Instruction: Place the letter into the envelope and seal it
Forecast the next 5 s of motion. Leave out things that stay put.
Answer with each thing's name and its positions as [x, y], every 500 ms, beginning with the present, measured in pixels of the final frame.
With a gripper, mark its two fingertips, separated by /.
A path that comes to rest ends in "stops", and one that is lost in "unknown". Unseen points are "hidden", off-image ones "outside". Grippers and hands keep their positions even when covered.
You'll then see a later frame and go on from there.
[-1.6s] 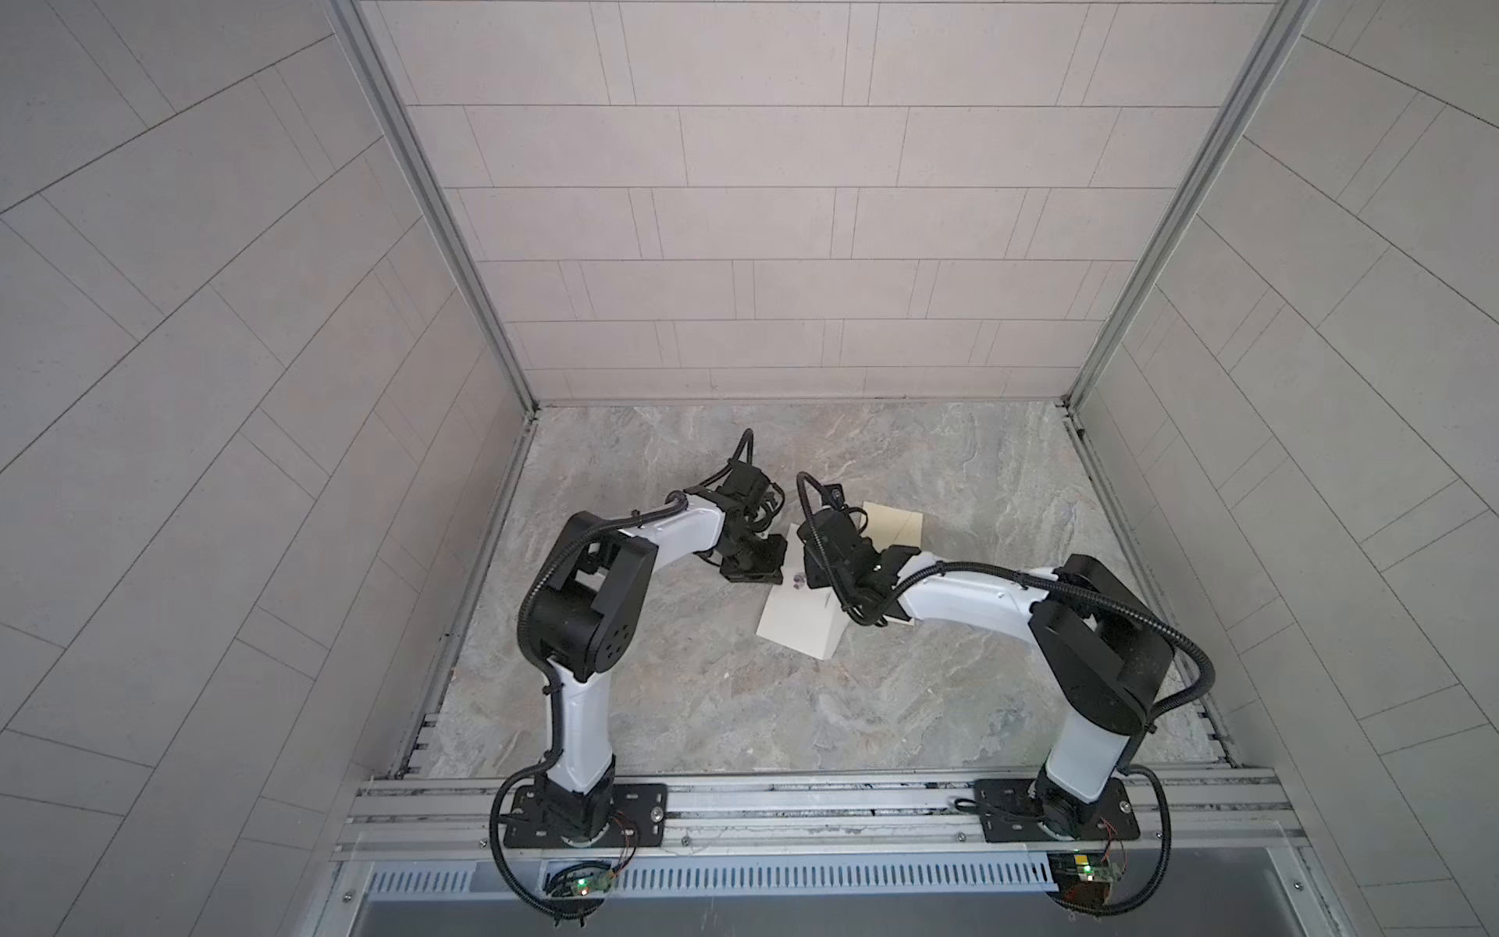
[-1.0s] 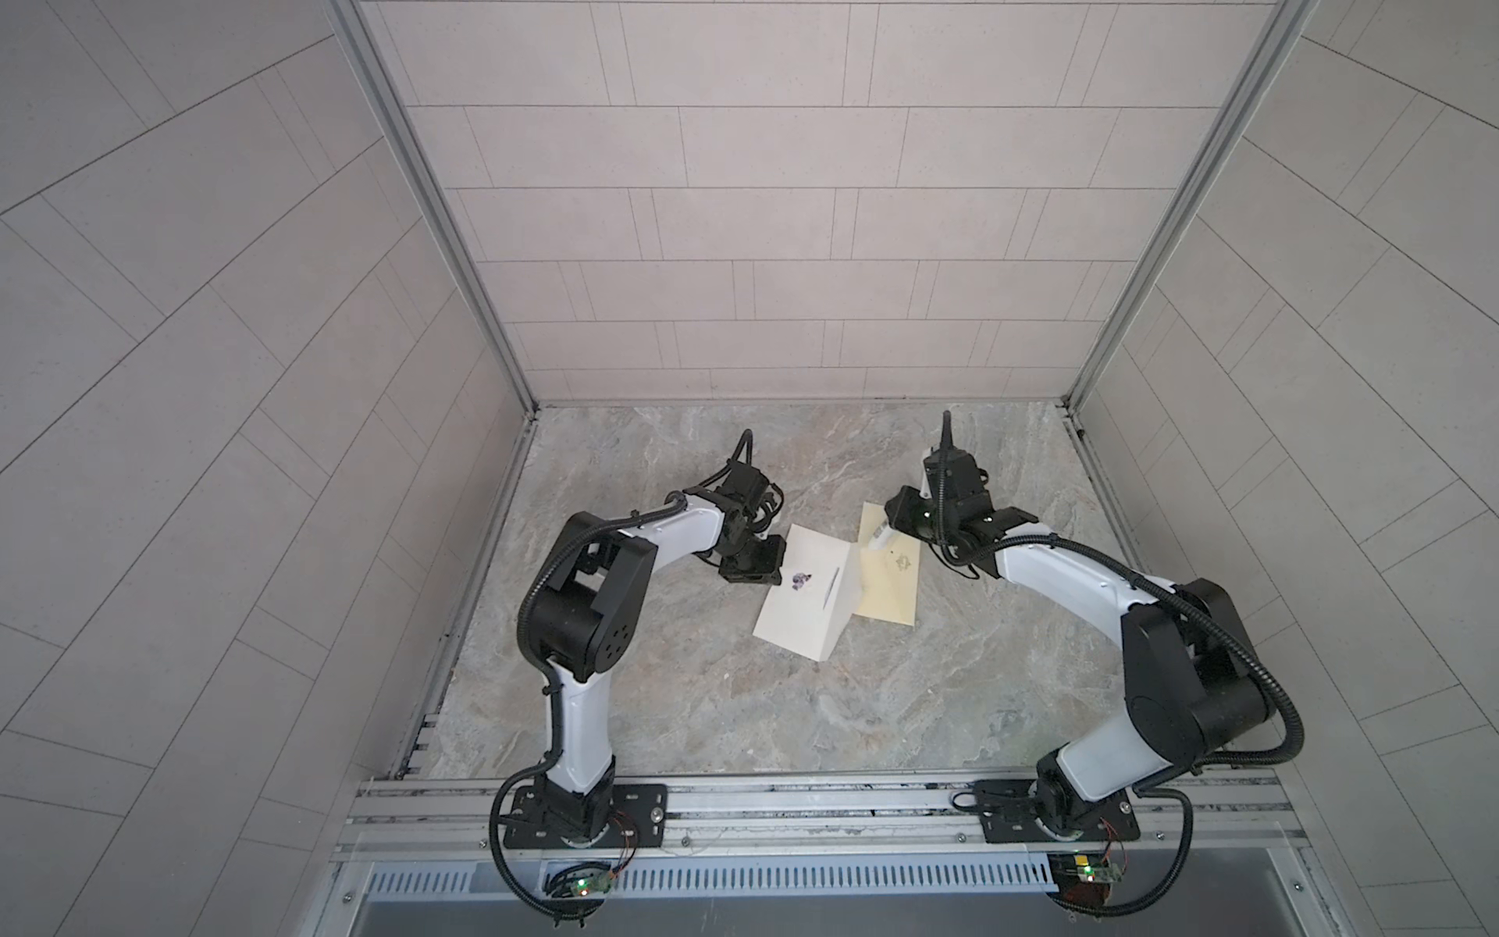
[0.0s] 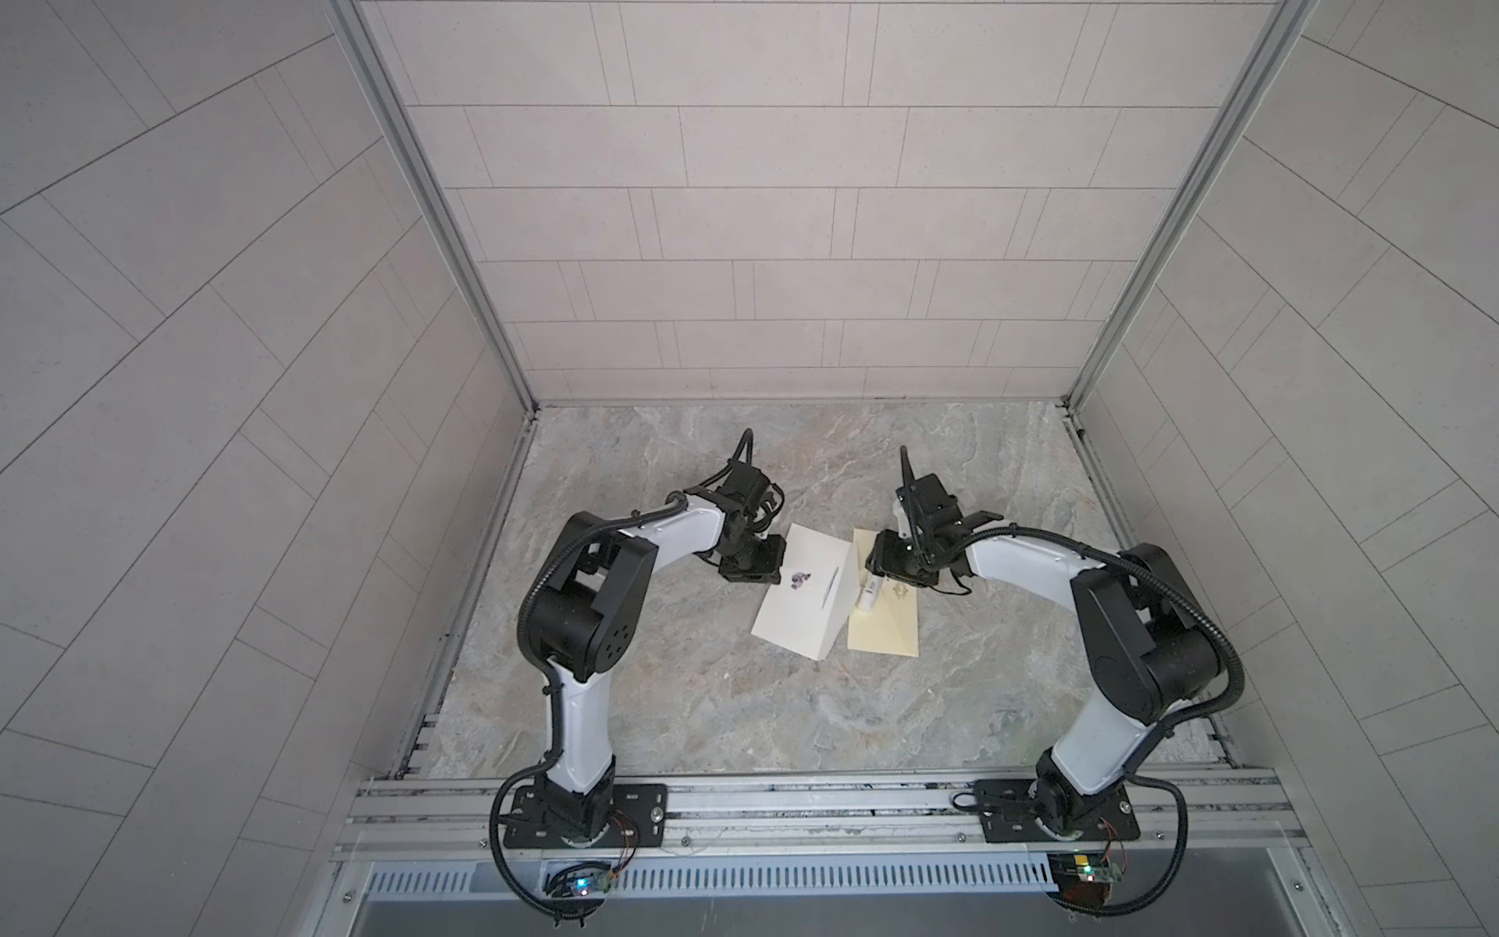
right gripper: [883, 576]/[867, 567] [859, 582]/[847, 572] [835, 587]/[828, 578] [810, 593]/[808, 583] [807, 596]/[802, 587] [815, 603]/[807, 593] [871, 562]/[860, 546] [895, 572]/[885, 558] [799, 588]/[792, 581] stops

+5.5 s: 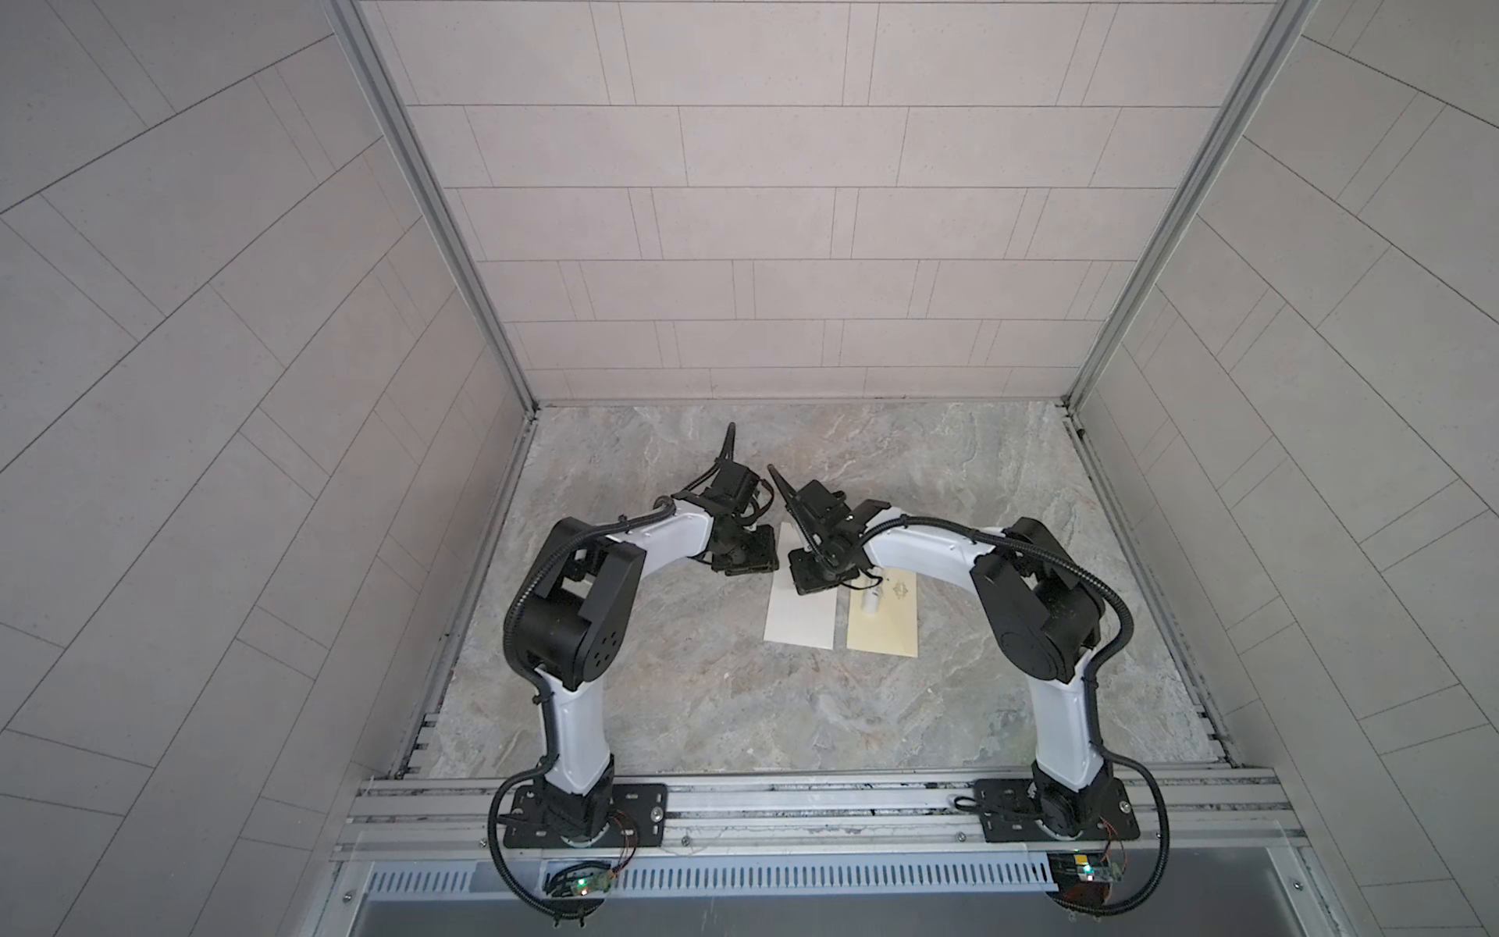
white glue stick: [871, 588] [871, 588] [871, 588] [871, 588] [865, 571] [856, 549] [853, 544] [846, 549] [846, 560] [849, 532] [848, 499]
left gripper: [775, 569]/[778, 560] [766, 569]/[771, 560] [799, 585]/[808, 575] [821, 597]/[834, 583] [833, 591]/[849, 577] [844, 580]/[863, 566] [844, 577]/[862, 565] [827, 591]/[841, 579] [831, 596]/[845, 585] [850, 560]/[857, 550] [851, 525]/[856, 517]
right gripper: [801, 595]/[794, 586] [796, 597]/[789, 588] [853, 536]/[844, 522] [879, 573]/[861, 568] [871, 560]/[857, 554] [859, 537]/[851, 528] [859, 534]/[852, 525] [857, 531]/[850, 521] [851, 547]/[844, 538] [852, 513]/[847, 504] [862, 498]/[858, 489]

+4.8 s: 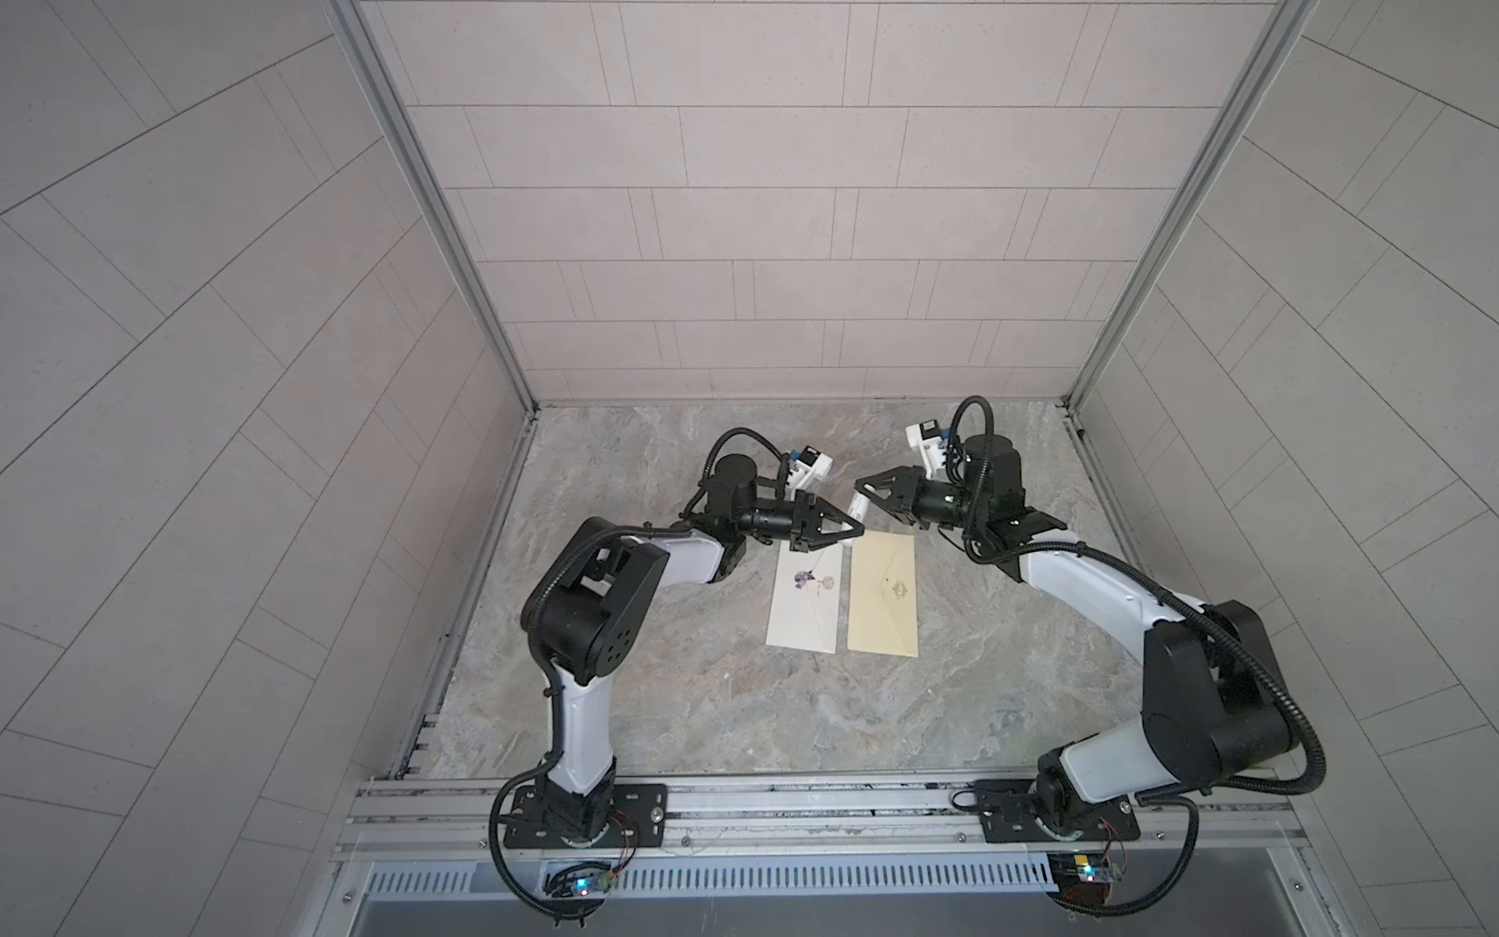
white glue stick: [857, 511] [834, 483] [835, 512] [836, 536] [834, 535] [833, 529] stops
left gripper: [860, 534]/[864, 527] [839, 511]/[843, 501] [832, 541]/[839, 531] [826, 565]/[835, 556] [825, 565]/[834, 555] [837, 555]/[842, 545] [830, 551]/[836, 542] stops
right gripper: [860, 490]/[855, 480] [867, 511]/[862, 501] [855, 513]/[850, 504] [844, 516]/[839, 507] [839, 517]/[834, 507] [839, 504]/[836, 495] [839, 506]/[836, 496] [840, 507]/[836, 498] [834, 504]/[829, 494] stops

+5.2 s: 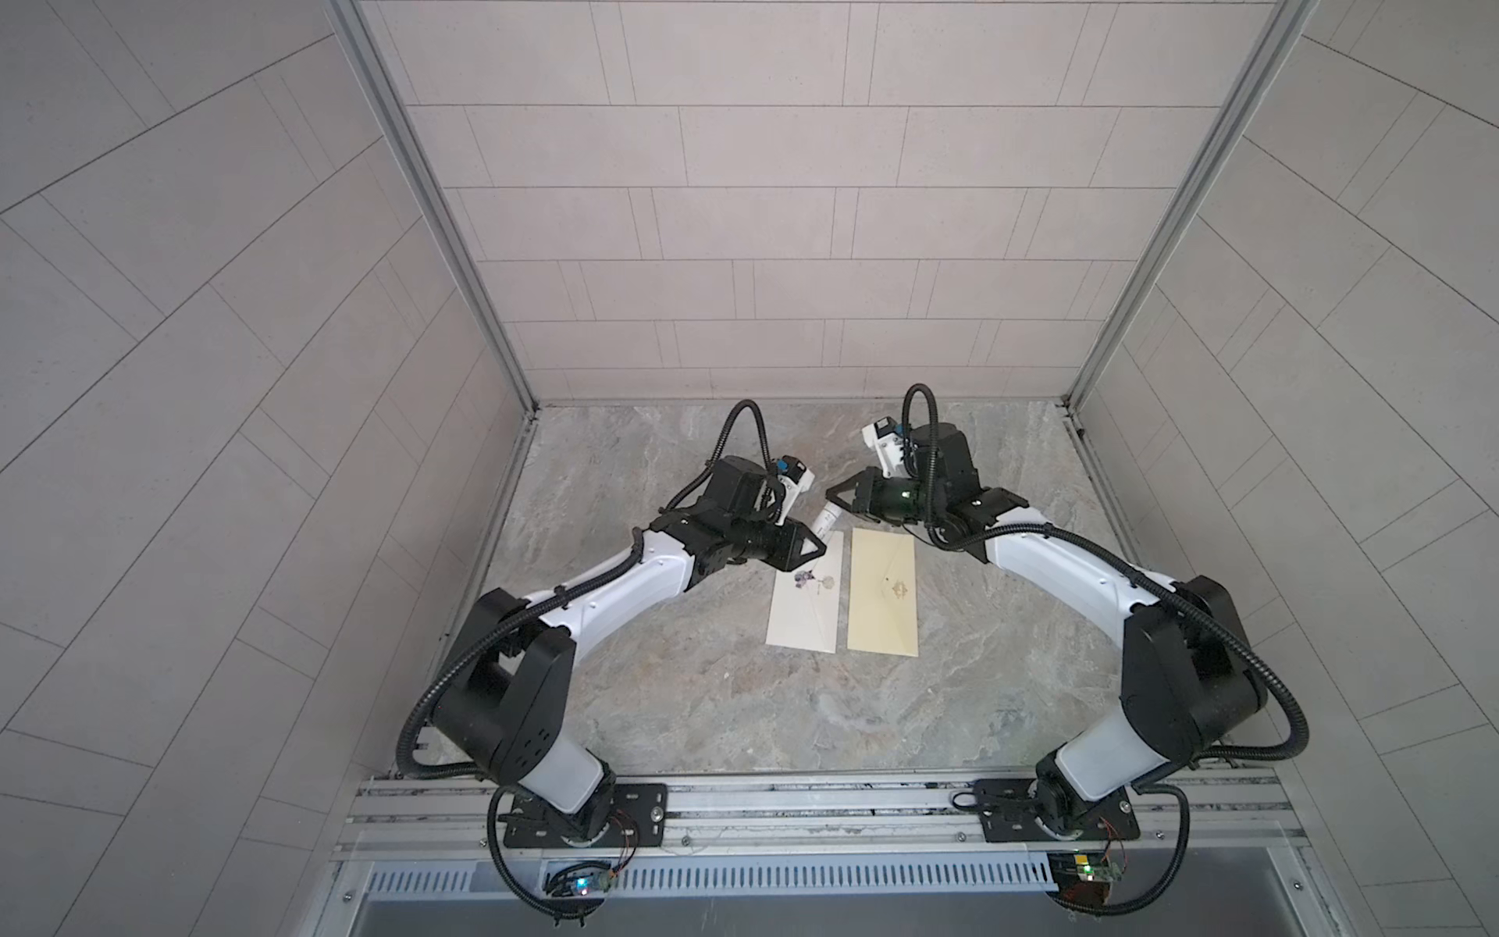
white glue stick: [824, 522] [817, 511] [822, 520] [822, 504] [828, 474] [828, 472] [828, 466] [827, 466] [828, 478] [828, 467] [828, 461]
left gripper: [820, 555]/[827, 546] [820, 539]/[824, 529] [824, 543]/[831, 536] [829, 527]/[834, 518] [832, 488]/[834, 479] [828, 482]/[831, 475] [827, 479]/[829, 472] [827, 480]/[829, 473] [830, 492]/[833, 483] [830, 480]/[832, 472] [832, 474]/[834, 467]
right gripper: [829, 499]/[824, 490] [834, 497]/[829, 487] [827, 497]/[822, 487] [824, 478]/[820, 471] [848, 466]/[846, 456] [847, 478]/[845, 469] [846, 481]/[844, 471] [848, 476]/[846, 466] [846, 472]/[842, 464] [851, 458]/[848, 450] [853, 451]/[851, 442]

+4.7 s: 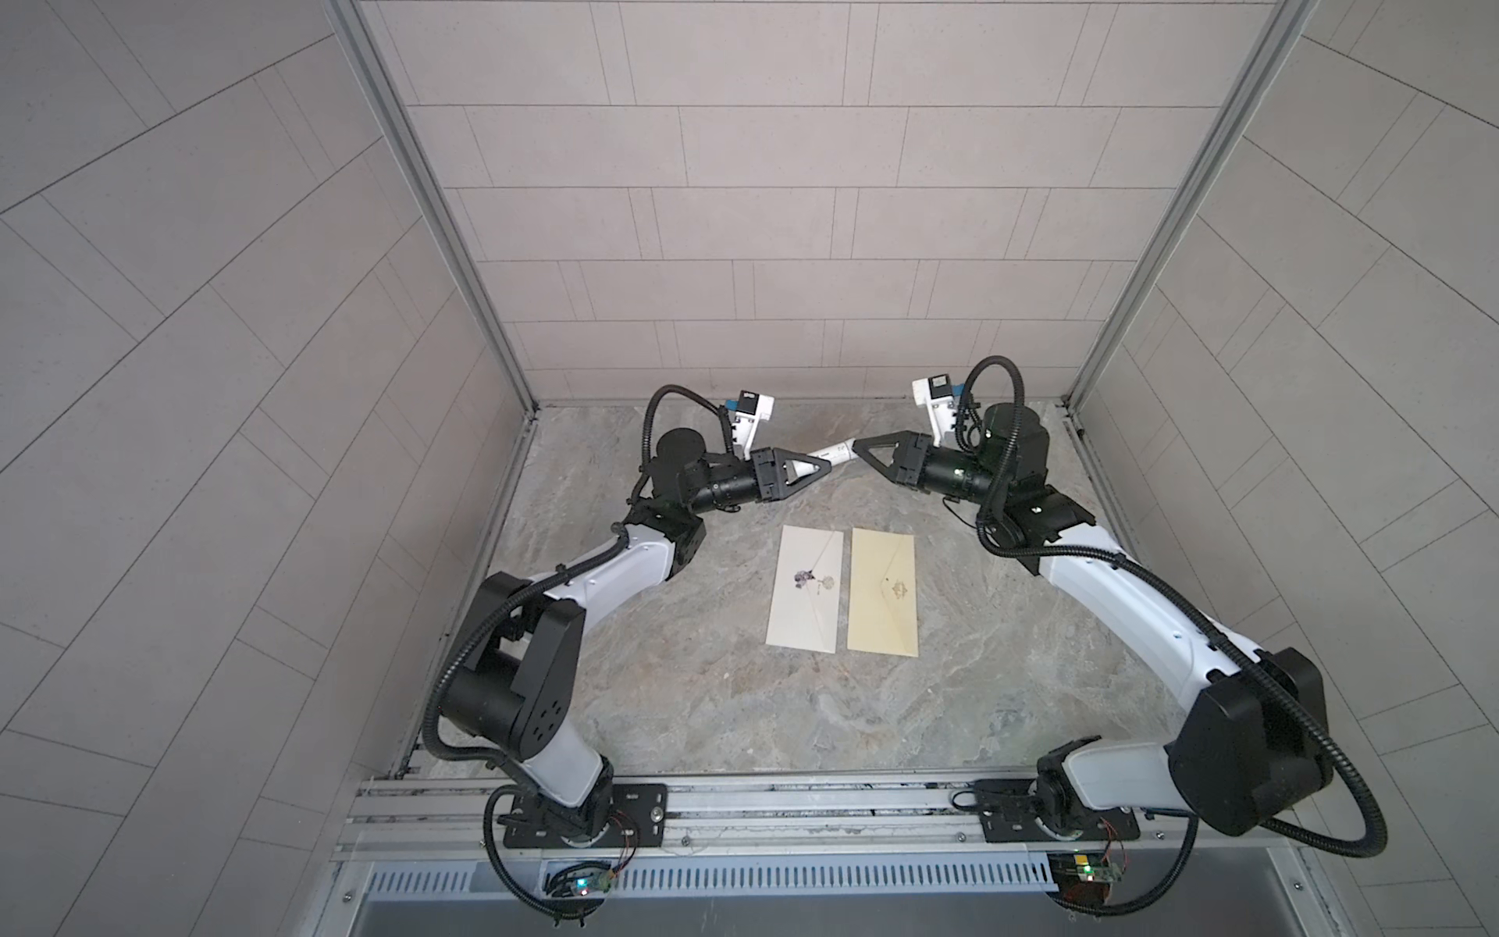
white glue stick: [827, 457] [829, 464] [839, 483] [844, 483] [875, 486] [916, 481] [957, 476] [977, 481] [965, 499] [958, 521] [992, 555]
left gripper: [829, 468]/[831, 461] [834, 478]/[836, 471] [841, 499]/[843, 492] [841, 500]/[844, 492] [838, 498]/[843, 484] [823, 506]/[830, 489] [808, 513]/[816, 494] [809, 523]/[819, 503] [836, 536]/[848, 518] [882, 545]/[897, 530] [924, 588]/[942, 575]
right gripper: [855, 450]/[852, 440] [852, 452]/[850, 443] [846, 464]/[844, 455] [847, 476]/[845, 466] [881, 475]/[876, 465] [921, 472]/[914, 462] [960, 468]/[952, 459] [980, 474]/[970, 464] [970, 492]/[960, 483] [966, 517]/[957, 506] [1001, 549]/[993, 538]

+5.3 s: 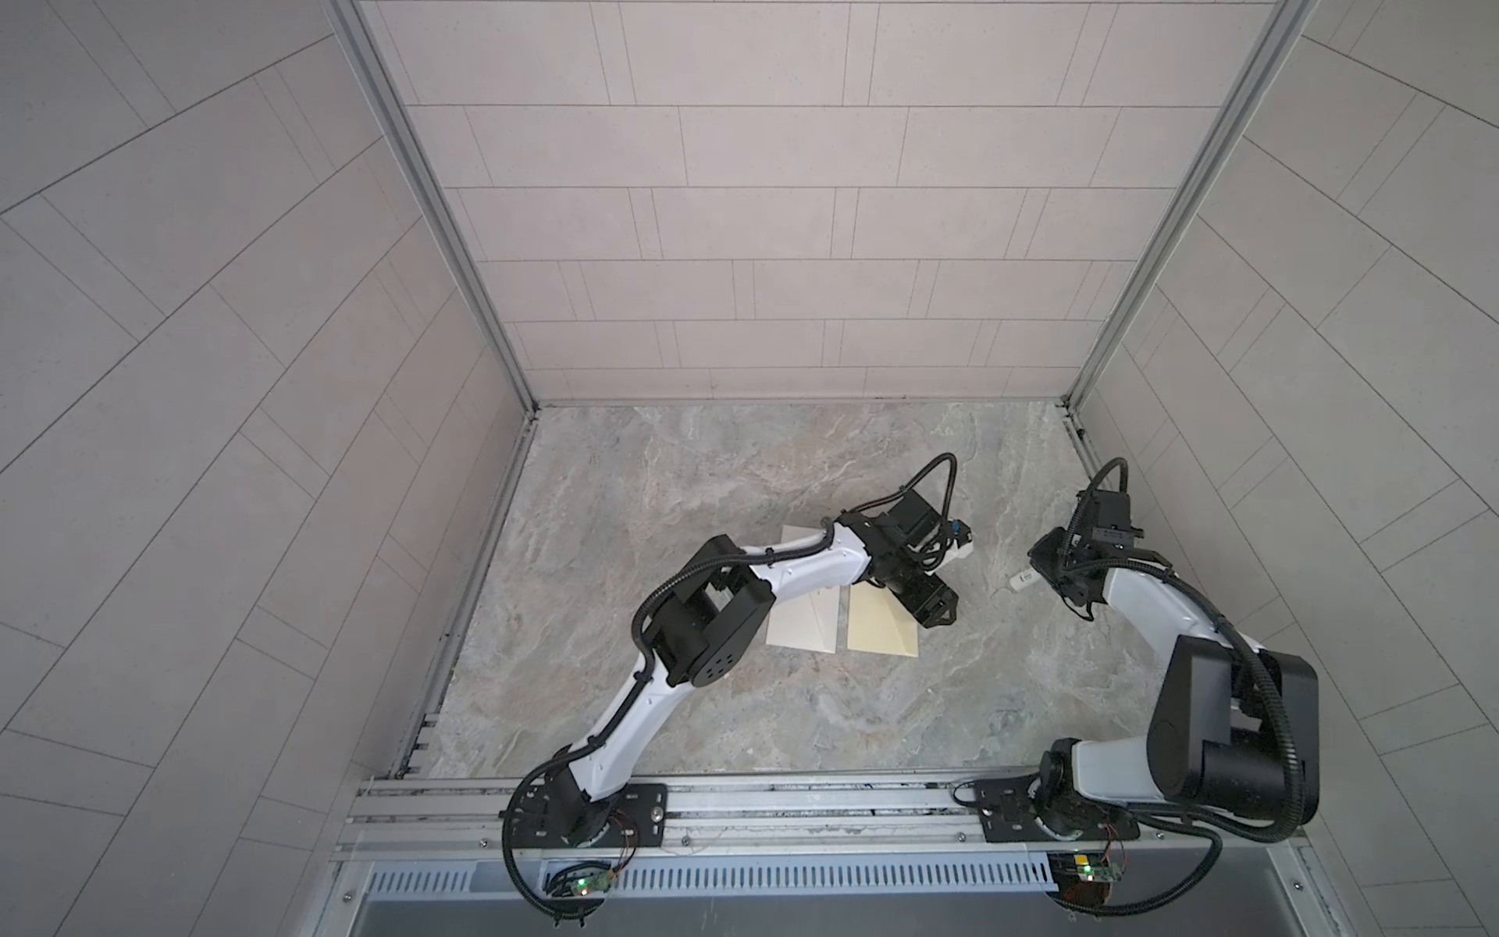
white glue stick: [1028, 576] [1040, 619] [1061, 675] [1014, 700] [1021, 719] [984, 743] [939, 721] [911, 661] [911, 691] [920, 668] [934, 611]
left gripper: [937, 628]/[956, 616] [931, 626]/[950, 618] [930, 630]/[951, 621] [923, 635]/[944, 628] [871, 625]/[892, 616] [867, 623]/[888, 614] [836, 654]/[855, 647] [829, 661]/[848, 654] [834, 659]/[853, 650] [842, 658]/[860, 649] [851, 658]/[870, 649]
right gripper: [1038, 567]/[1028, 555] [1045, 610]/[1036, 598] [1061, 661]/[1049, 649] [1031, 689]/[1019, 677] [1031, 705]/[1014, 698] [991, 726]/[974, 719] [949, 703]/[932, 696] [921, 642]/[904, 635] [919, 672]/[901, 667] [928, 651]/[911, 645] [945, 597]/[931, 588]

